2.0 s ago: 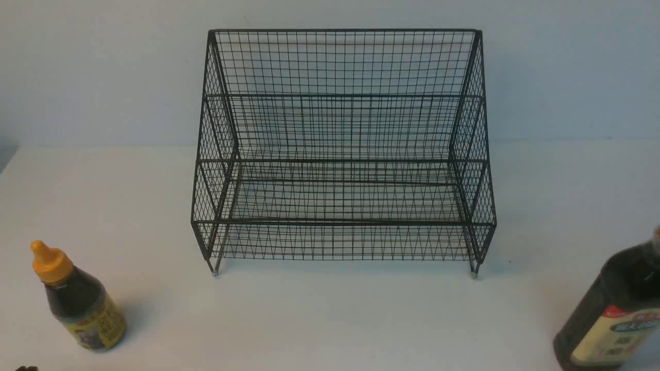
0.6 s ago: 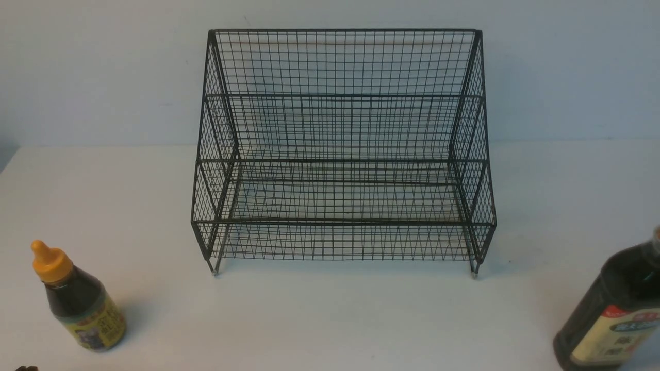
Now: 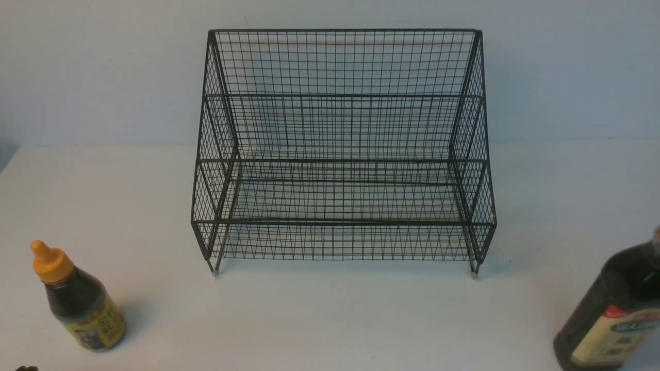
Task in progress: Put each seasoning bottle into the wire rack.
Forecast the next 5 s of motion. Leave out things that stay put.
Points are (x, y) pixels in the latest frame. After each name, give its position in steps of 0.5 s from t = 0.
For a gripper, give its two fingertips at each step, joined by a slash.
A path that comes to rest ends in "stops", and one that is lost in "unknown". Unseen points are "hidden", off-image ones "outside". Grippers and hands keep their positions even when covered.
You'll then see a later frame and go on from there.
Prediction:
tall dark vinegar bottle: (622, 306) (622, 306) (622, 306) (625, 306) (629, 305) (642, 296) (625, 134) (563, 60) (489, 55) (459, 80) (458, 123)
robot's right gripper: outside outside outside (653, 215)/outside (637, 245)/outside outside outside outside outside outside (459, 37)/(489, 34)

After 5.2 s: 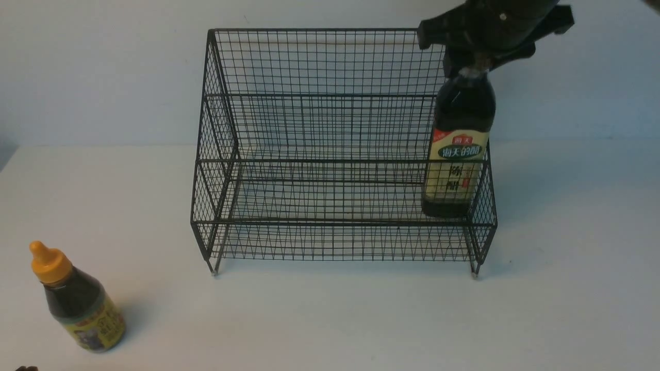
robot's left gripper: outside outside outside outside outside outside outside outside outside outside (13, 313)/(13, 313)
robot's right gripper: (453, 63)/(482, 60) (442, 65)/(497, 58) outside outside outside outside outside outside stops

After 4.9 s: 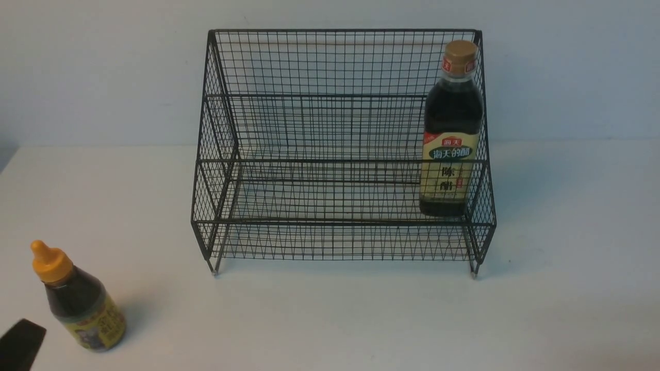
small sauce bottle with orange cap: (80, 301) (80, 301) (80, 301) (80, 301) (76, 286) (65, 248) (55, 210) (127, 169) (199, 128) (245, 119) (252, 162)
robot's left gripper: (40, 332)/(40, 332) outside outside/(4, 255) outside/(60, 227) (29, 261)/(91, 264) (52, 264)/(84, 266) (19, 153)/(56, 153) (155, 11)/(183, 2) (213, 42)/(238, 43) (231, 70)/(255, 73) (240, 118)/(262, 121)

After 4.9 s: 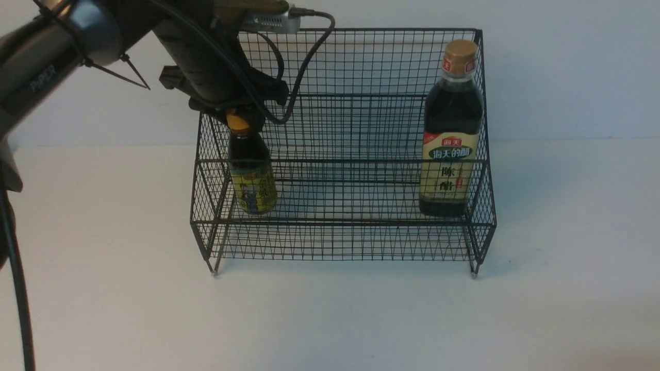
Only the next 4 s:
robot's left gripper: (240, 118)/(262, 121) (211, 81)/(263, 91) outside (54, 290)/(54, 290) (78, 326)/(78, 326) (61, 346)/(61, 346) outside stops

